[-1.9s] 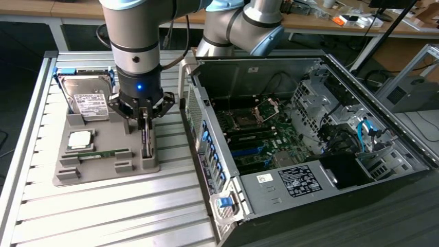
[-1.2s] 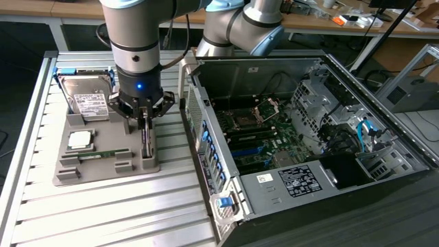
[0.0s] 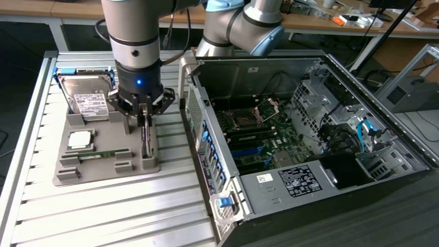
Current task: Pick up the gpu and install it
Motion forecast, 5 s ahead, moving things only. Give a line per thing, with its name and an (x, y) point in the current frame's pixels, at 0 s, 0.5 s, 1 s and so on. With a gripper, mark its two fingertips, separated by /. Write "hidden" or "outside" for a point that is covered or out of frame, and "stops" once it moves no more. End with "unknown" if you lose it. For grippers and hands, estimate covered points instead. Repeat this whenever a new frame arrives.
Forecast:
graphics card: (146, 133) (146, 131) (145, 129) (145, 127) (145, 125) (145, 123) (145, 120) (145, 118) (145, 115) (145, 112) (145, 109)
gripper: (150, 122)/(142, 123) (149, 120)/(142, 120) (149, 118)/(141, 118) (149, 116)/(141, 116) (149, 114)/(141, 114) (149, 112)/(141, 112) (149, 109)/(141, 110) (149, 107)/(140, 108) (148, 105)/(140, 105) (148, 102)/(140, 102) (148, 99)/(140, 100)

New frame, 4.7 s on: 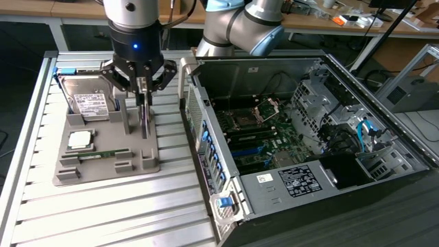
graphics card: (145, 111) (145, 108) (144, 105) (144, 102) (144, 100) (143, 97) (143, 94) (143, 91) (143, 88) (142, 84) (142, 81)
gripper: (148, 101)/(140, 101) (148, 98)/(139, 99) (148, 96)/(139, 96) (148, 92)/(139, 93) (148, 90)/(139, 90) (147, 87)/(138, 87) (147, 84)/(138, 85) (147, 81)/(138, 82) (147, 78)/(137, 78) (147, 74)/(137, 74) (146, 70)/(137, 70)

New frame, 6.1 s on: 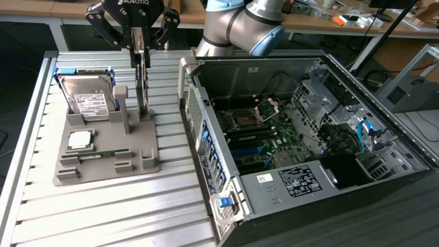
graphics card: (141, 73) (141, 69) (140, 66) (141, 63) (142, 64) (144, 64) (146, 64) (150, 65) (157, 66) (163, 66) (169, 67)
gripper: (146, 63)/(136, 63) (146, 59)/(135, 59) (145, 56)/(135, 55) (145, 53)/(135, 53) (145, 52)/(135, 52) (145, 53)/(135, 53) (148, 55)/(138, 55) (156, 56)/(145, 56) (162, 57)/(152, 57) (168, 58)/(157, 57) (173, 58)/(163, 58)

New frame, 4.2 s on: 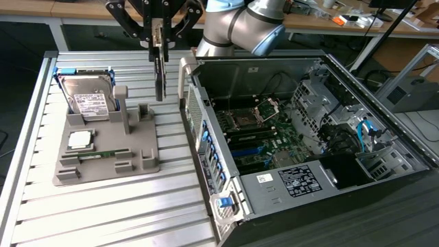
graphics card: (160, 66) (165, 66) (171, 67) (177, 67) (183, 67) (188, 67) (194, 67) (199, 67) (204, 67) (211, 68) (217, 68)
gripper: (164, 57)/(154, 57) (170, 58)/(160, 58) (174, 58)/(164, 58) (180, 58)/(171, 58) (186, 58)/(176, 58) (191, 58)/(181, 58) (196, 58)/(186, 58) (201, 58)/(191, 58) (205, 59)/(196, 58) (210, 59)/(201, 59) (216, 59)/(207, 59)

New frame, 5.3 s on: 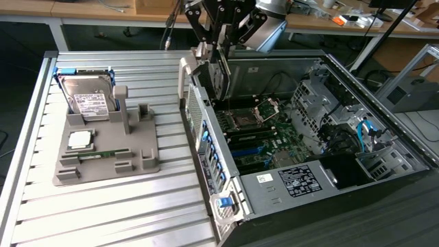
graphics card: (220, 69) (225, 69) (230, 69) (235, 69) (240, 70) (244, 70) (248, 71) (252, 72) (256, 72) (260, 73) (265, 74)
gripper: (221, 59)/(212, 59) (226, 59)/(218, 59) (231, 59)/(222, 59) (236, 59)/(227, 59) (240, 59)/(231, 59) (245, 59)/(236, 59) (249, 59)/(241, 59) (253, 60)/(245, 60) (257, 62)/(249, 62) (262, 63)/(254, 63) (268, 64)/(260, 64)

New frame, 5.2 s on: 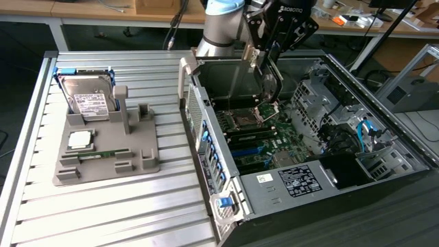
graphics card: (267, 74) (271, 76) (275, 77) (278, 78) (280, 79) (282, 81) (283, 82) (283, 83) (284, 85) stops
gripper: (270, 65)/(262, 65) (274, 66)/(267, 66) (278, 67)/(271, 67) (282, 69)/(274, 69) (283, 71)/(276, 71) (285, 71)/(277, 71) (286, 72)/(279, 72) (287, 74)/(279, 74) (287, 75)/(280, 75) stops

